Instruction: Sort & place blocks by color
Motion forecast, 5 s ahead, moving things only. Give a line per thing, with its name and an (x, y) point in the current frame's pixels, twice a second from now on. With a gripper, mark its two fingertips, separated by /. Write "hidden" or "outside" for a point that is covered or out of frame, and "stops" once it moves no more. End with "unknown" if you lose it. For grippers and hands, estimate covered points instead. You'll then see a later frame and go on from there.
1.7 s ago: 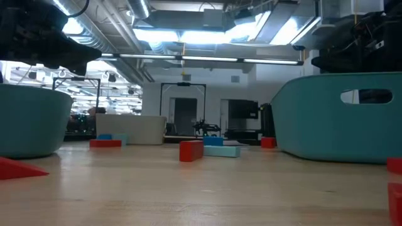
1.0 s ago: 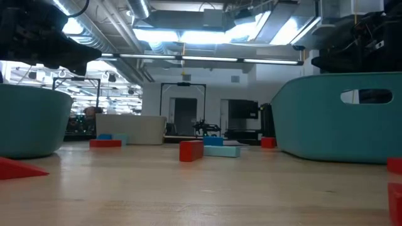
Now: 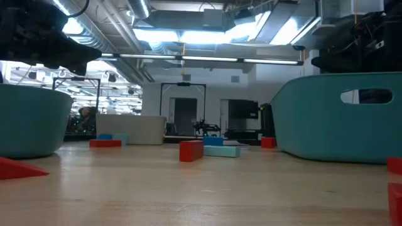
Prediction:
robot's right gripper: (313, 62)/(312, 63) (313, 62)/(312, 63) (313, 62)/(312, 63) (313, 62)/(312, 63) (313, 62)/(312, 63) (313, 62)/(312, 63) (313, 62)/(312, 63) (313, 62)/(312, 63) (313, 62)/(312, 63) (313, 45)/(312, 46) (300, 17)/(300, 18)

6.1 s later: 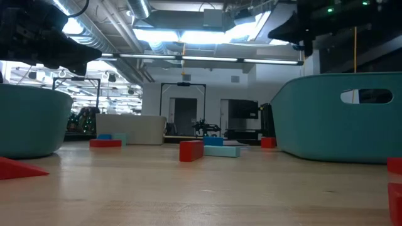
robot's right gripper: (266, 36)/(266, 36) (255, 46)/(260, 51) (258, 81)/(271, 88) (270, 103)/(285, 107) (263, 114)/(279, 119) (258, 121)/(274, 126) (258, 132)/(275, 135) (261, 134)/(277, 137) (259, 143)/(276, 146) (262, 145)/(276, 147) (265, 145)/(274, 147)

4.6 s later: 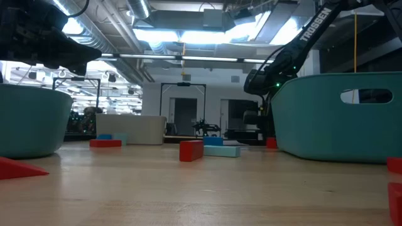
red block: (272, 143) (274, 143) (270, 123) (267, 104) (263, 87) (260, 66) (261, 31) (265, 13) stops
robot's left gripper: (100, 55)/(100, 55) (100, 55)/(100, 55) (100, 55)/(100, 55) (100, 55)/(100, 55) (100, 55)/(100, 55) (100, 55)/(100, 55) (100, 55)/(100, 55) (100, 55)/(100, 55) (101, 53)/(101, 53) outside outside
robot's right gripper: (263, 145)/(276, 147) (265, 145)/(275, 147) (265, 140)/(274, 141) (260, 111)/(268, 112) (253, 86)/(259, 88) (249, 61)/(252, 65) (255, 21)/(251, 29) (261, 5)/(255, 14) stops

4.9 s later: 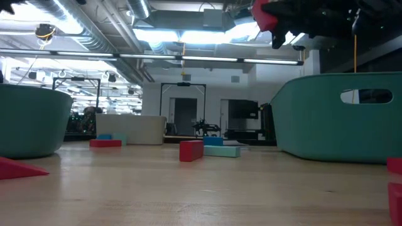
red block: (265, 15) (265, 15) (265, 15) (264, 16) (259, 21) (243, 14) (218, 8) (205, 4) stops
robot's left gripper: outside outside outside outside (143, 1)/outside (171, 6)/outside (182, 8)/outside (192, 10)/(191, 2) (197, 9)/(196, 0) (197, 5)/outside (198, 8)/outside
robot's right gripper: (260, 7)/(255, 16) (260, 7)/(255, 15) (260, 7)/(255, 15) (260, 7)/(255, 16) (253, 14)/(249, 23) (239, 1)/(235, 9) (207, 0)/(205, 9) outside stops

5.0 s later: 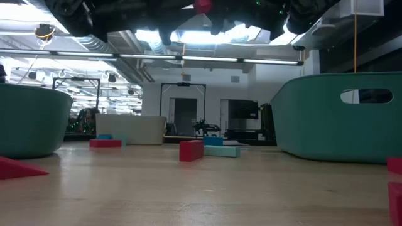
red block: (203, 4) (202, 6) (200, 4) (197, 2) (196, 1) (196, 2) stops
robot's left gripper: (198, 8)/outside (198, 14)/(196, 1) (199, 21)/(199, 8) (198, 8)/outside (199, 3)/outside (204, 6)/outside (203, 10)/outside (205, 9)/(206, 2) (205, 11)/(206, 4) (205, 12)/(206, 5) (201, 9)/(202, 2)
robot's right gripper: outside outside/(191, 1) outside outside outside outside outside outside outside outside/(182, 5) outside/(195, 11)

